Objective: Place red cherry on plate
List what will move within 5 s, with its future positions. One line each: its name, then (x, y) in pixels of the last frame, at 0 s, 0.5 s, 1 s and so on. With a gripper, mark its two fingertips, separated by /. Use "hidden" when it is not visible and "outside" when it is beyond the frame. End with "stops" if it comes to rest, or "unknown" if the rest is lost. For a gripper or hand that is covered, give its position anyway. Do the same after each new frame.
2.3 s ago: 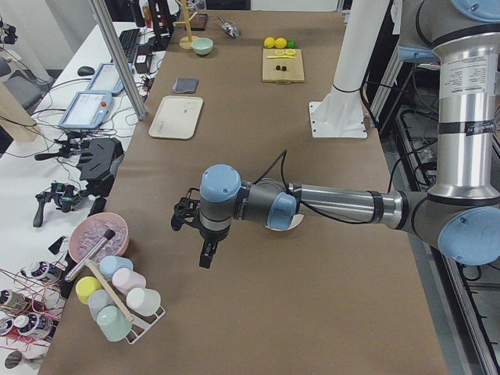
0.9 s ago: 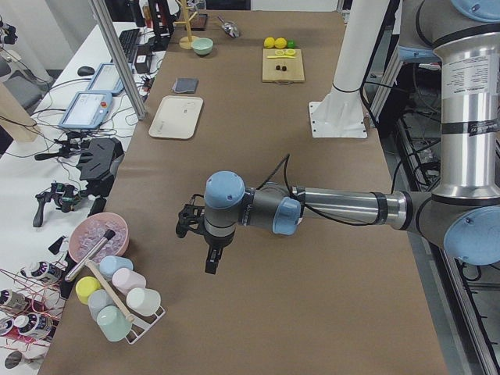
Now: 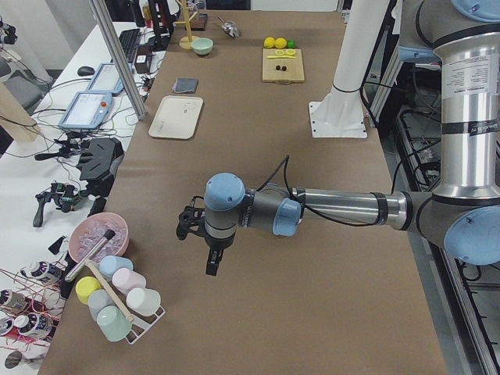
round cream plate: (280, 213) (280, 213) (280, 213) (280, 213) (280, 213) (280, 213) (280, 212) (280, 208) (280, 205) stops
robot's left gripper: (213, 271)/(221, 243) (213, 271)/(221, 243) (213, 270)/(221, 242) (212, 269)/(220, 241) (212, 268)/(221, 241) (210, 258)/(219, 232) (215, 240)/(224, 216) (241, 226)/(246, 203) (261, 232)/(266, 210) (266, 234)/(271, 215) (267, 230)/(270, 219)

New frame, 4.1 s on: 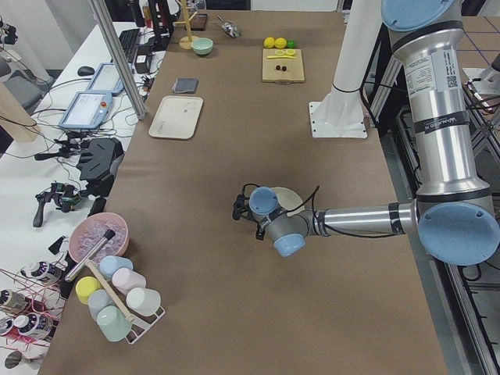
round cream plate: (280, 205) (279, 204) (278, 203) (276, 200) (264, 181) (241, 147) (237, 125) (241, 121) (245, 118) (248, 116) (248, 116)
robot's left gripper: (262, 233)/(267, 211) (266, 233)/(271, 215) (267, 229)/(270, 221) (269, 223)/(270, 222) (254, 204)/(254, 203) (228, 166)/(228, 165) (236, 141)/(236, 140) (250, 132)/(250, 131) (250, 130)/(250, 129) (243, 134)/(242, 122) (223, 141)/(225, 125)
robot's right gripper: outside outside outside outside outside outside outside outside (251, 1)/outside (246, 13)/(249, 9) (251, 31)/(255, 26)

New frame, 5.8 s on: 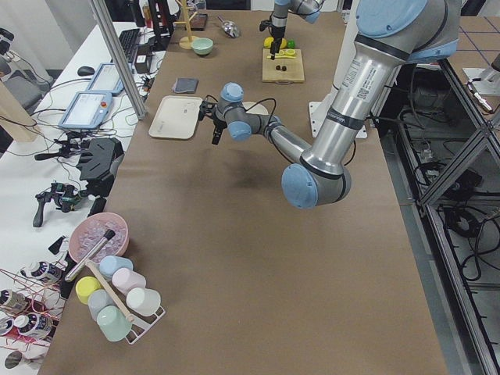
dark red cherry: (278, 68) (278, 68) (278, 68) (278, 68) (276, 69) (269, 72) (262, 75) (248, 91) (248, 105) (248, 114) (249, 115)
dark red cherry: (284, 69) (284, 69) (284, 69) (284, 69) (281, 70) (275, 73) (268, 76) (254, 93) (254, 106) (254, 115) (255, 117)
robot's left gripper: (214, 144)/(218, 128) (214, 144)/(218, 129) (214, 144)/(218, 128) (214, 144)/(218, 128) (215, 144)/(219, 128) (214, 144)/(218, 128) (206, 155)/(212, 140) (195, 176)/(203, 160) (185, 191)/(195, 174) (184, 198)/(194, 181) (188, 207)/(198, 189)
robot's right gripper: (271, 60)/(276, 54) (278, 68)/(282, 61) (281, 70)/(284, 64) (282, 68)/(283, 66) (281, 67)/(281, 66) (279, 63)/(279, 63) (266, 72)/(266, 72) (251, 88)/(251, 88) (249, 106)/(249, 106) (250, 112)/(250, 111) (241, 99)/(246, 92)

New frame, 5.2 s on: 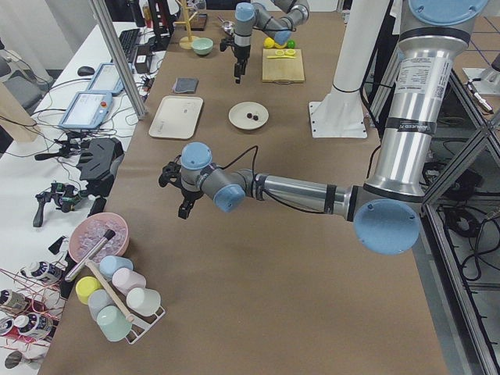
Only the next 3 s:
robot's left gripper: (186, 216)/(197, 196) (177, 249)/(191, 226) (181, 265)/(193, 239) (188, 269)/(198, 242) stops
robot's right gripper: (235, 82)/(240, 74) (230, 41)/(232, 34) (240, 17)/(240, 10) (248, 6)/outside stops

